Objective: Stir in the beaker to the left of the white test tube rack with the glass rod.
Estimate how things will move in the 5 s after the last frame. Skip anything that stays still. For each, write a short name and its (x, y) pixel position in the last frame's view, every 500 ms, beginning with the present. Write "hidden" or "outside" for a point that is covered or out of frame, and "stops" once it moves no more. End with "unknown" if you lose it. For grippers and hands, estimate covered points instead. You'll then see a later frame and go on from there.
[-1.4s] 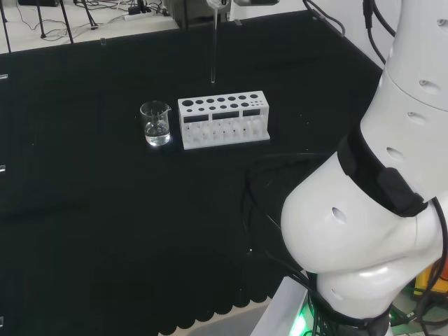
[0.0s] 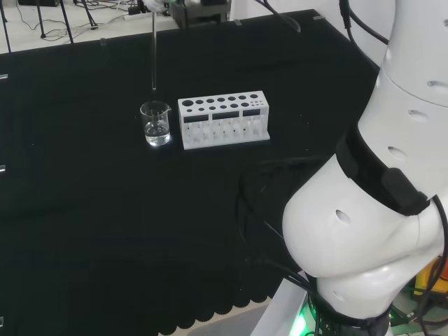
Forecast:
glass rod: (154, 46) (152, 56) (152, 66) (152, 77) (151, 87) (152, 87) (162, 90) (162, 95) (145, 93) (156, 87) (163, 89)
robot's hand: (145, 5) (139, 16) (139, 30) (139, 45) (136, 53) (137, 54) (148, 57) (148, 64) (125, 63) (139, 55) (152, 57)

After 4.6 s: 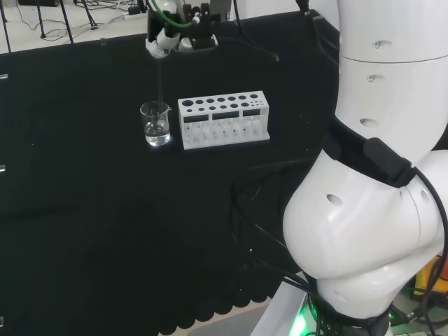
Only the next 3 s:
glass rod: (160, 86) (164, 90) (146, 96) (150, 83) (162, 85) (156, 89) (153, 88)
robot's hand: (144, 54) (149, 59) (129, 65) (135, 46) (154, 54) (147, 57) (136, 55)

